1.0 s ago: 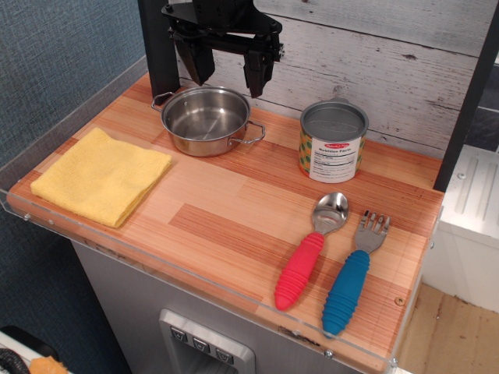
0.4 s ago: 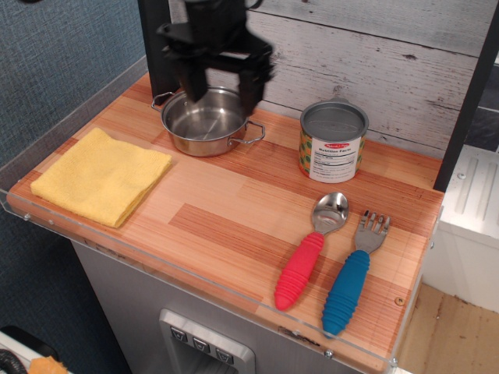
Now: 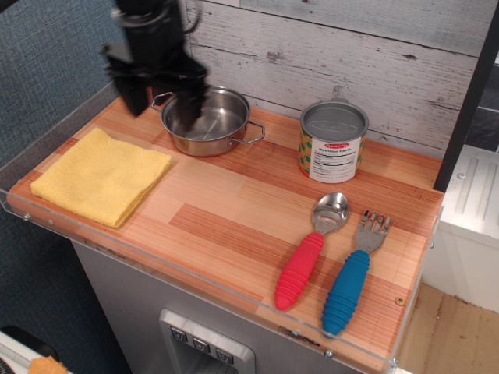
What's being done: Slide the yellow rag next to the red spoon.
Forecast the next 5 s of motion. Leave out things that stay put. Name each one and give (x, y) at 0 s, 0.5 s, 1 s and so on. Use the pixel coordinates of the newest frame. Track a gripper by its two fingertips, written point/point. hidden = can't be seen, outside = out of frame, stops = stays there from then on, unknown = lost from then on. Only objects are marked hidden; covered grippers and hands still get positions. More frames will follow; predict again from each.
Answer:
yellow rag: (103, 176) (103, 176) (103, 176) (108, 177) (115, 178) (150, 190) (188, 204) (209, 214) (214, 219) stops
black robot gripper: (137, 115)/(188, 131) (90, 137)/(119, 148) (86, 164)/(94, 168) (95, 175)/(104, 179) (107, 182)/(115, 185) (141, 195)/(149, 198) (179, 207)/(188, 211) (200, 215)/(210, 219) (203, 221)/(214, 224) (180, 197)/(211, 210) (162, 164)/(217, 183)

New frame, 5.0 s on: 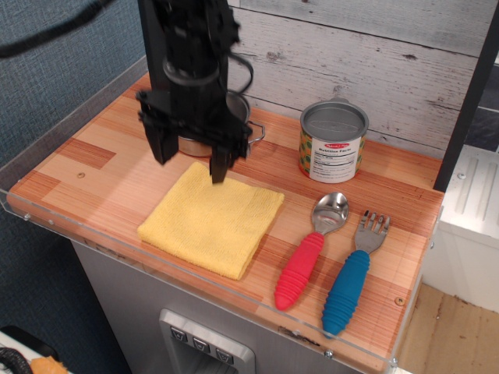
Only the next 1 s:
black robot gripper: (162, 164)/(217, 183) (180, 126)/(236, 142) (200, 87)/(257, 100)

